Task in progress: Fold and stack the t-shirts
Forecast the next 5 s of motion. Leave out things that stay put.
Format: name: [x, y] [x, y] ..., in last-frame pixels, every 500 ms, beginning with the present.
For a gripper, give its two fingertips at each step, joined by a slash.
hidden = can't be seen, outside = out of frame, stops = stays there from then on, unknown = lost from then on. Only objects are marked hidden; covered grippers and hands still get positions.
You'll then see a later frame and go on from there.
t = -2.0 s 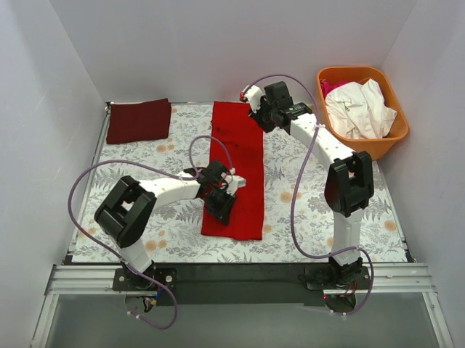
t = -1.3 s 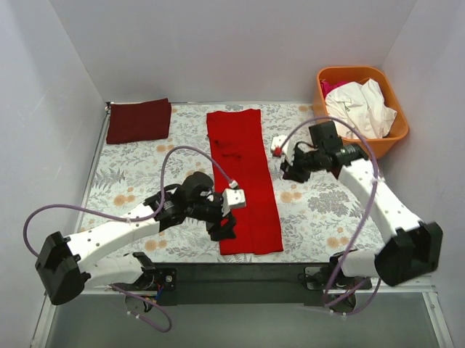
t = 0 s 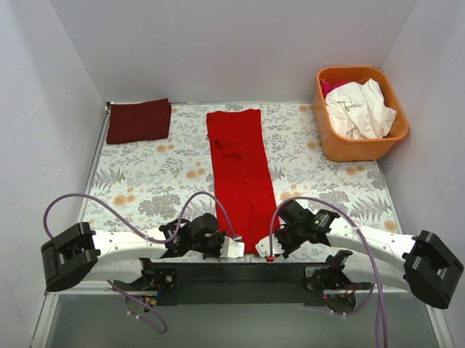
bright red t-shirt: [243, 182] [239, 183] [238, 170] [237, 163] [236, 159] [236, 159] [236, 159] [236, 159] [236, 159] [235, 155] [235, 145]
robot's left gripper: [228, 250]/[228, 252] [226, 244]/[225, 245] [214, 202]/[214, 203] [213, 166]/[214, 167] [212, 157]/[213, 160] [202, 149]/[208, 161] [218, 191]/[221, 204] [216, 196]/[219, 207] [218, 199]/[218, 201] [215, 189]/[216, 190] [214, 165]/[214, 166]
robot's right gripper: [275, 247]/[275, 247] [263, 239]/[263, 239] [262, 195]/[262, 195] [259, 167]/[259, 167] [257, 162]/[257, 160] [267, 162]/[266, 153] [263, 199]/[261, 191] [265, 205]/[263, 198] [264, 199]/[264, 199] [264, 187]/[264, 187] [264, 162]/[264, 162]

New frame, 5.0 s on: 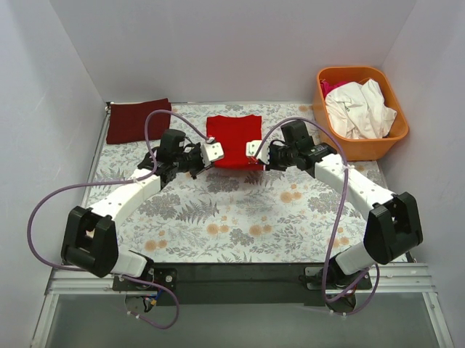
bright red t-shirt: [235, 142] [233, 170] [235, 200] [236, 197] [237, 193] [235, 189] [234, 186] stops
robot's left gripper: [214, 165]/[215, 166] [211, 186]/[211, 187] [211, 183]/[211, 185] [214, 169]/[215, 170] [216, 165]/[216, 166] [211, 160]/[212, 161] [208, 163]/[208, 164] [206, 163]/[207, 164] [194, 145]/[200, 148] [221, 204]/[229, 199] [216, 206]/[221, 197]
robot's right gripper: [263, 162]/[263, 162] [270, 187]/[270, 187] [270, 185]/[270, 185] [273, 177]/[273, 177] [271, 170]/[271, 170] [267, 162]/[267, 162] [263, 159]/[263, 159] [260, 161]/[260, 161] [259, 147]/[263, 135] [242, 188]/[248, 182] [248, 201]/[253, 203]

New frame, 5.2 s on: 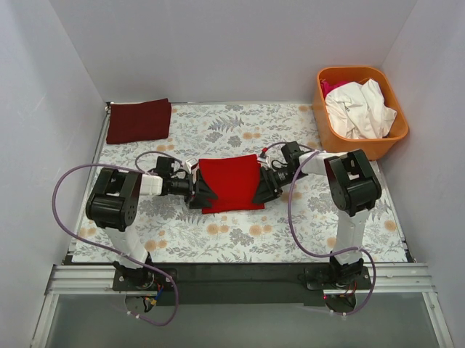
bright red t-shirt: [231, 183] [231, 183] [235, 181] [237, 179] [237, 179] [237, 179] [236, 180] [232, 182] [229, 184] [225, 182] [211, 166]
robot's left gripper: [213, 205]/[218, 197] [213, 155]/[217, 152] [199, 152]/[204, 147] [165, 153]/[178, 146] [159, 171]/[172, 161] [161, 178]/[174, 169] [167, 185]/[178, 175] [181, 189]/[191, 174] [201, 188]/[209, 172] [210, 180]/[212, 176] [199, 156]/[200, 156]
robot's right gripper: [252, 201]/[257, 202] [244, 154]/[249, 150] [256, 155]/[262, 153] [214, 189]/[217, 176] [213, 210]/[215, 201] [207, 207]/[209, 198] [208, 200]/[208, 200] [205, 194]/[205, 194] [198, 189]/[198, 189] [194, 188]/[194, 188] [206, 186]/[211, 173]

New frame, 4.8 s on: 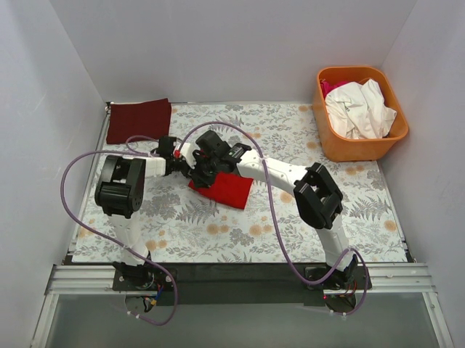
bright red t-shirt: [223, 181] [197, 144] [178, 122] [169, 113] [164, 108] [162, 104] [155, 103] [146, 106] [142, 109] [139, 116] [137, 120]
robot's left gripper: [209, 171]/[210, 170] [184, 134]/[186, 133] [171, 109]/[173, 109] [164, 105]/[165, 105] [162, 96]/[164, 96] [161, 93]/[163, 93] [149, 92]/[151, 92] [137, 96]/[138, 96] [133, 100]/[135, 100] [119, 100]/[129, 102] [98, 79]/[120, 82]
robot's right gripper: [195, 186]/[197, 181] [229, 173]/[238, 156] [241, 181]/[250, 166] [241, 181]/[250, 166] [242, 182]/[251, 167] [241, 182]/[250, 167] [240, 182]/[249, 168] [239, 183]/[248, 169] [240, 185]/[249, 172] [240, 187]/[250, 170] [259, 170]/[272, 155]

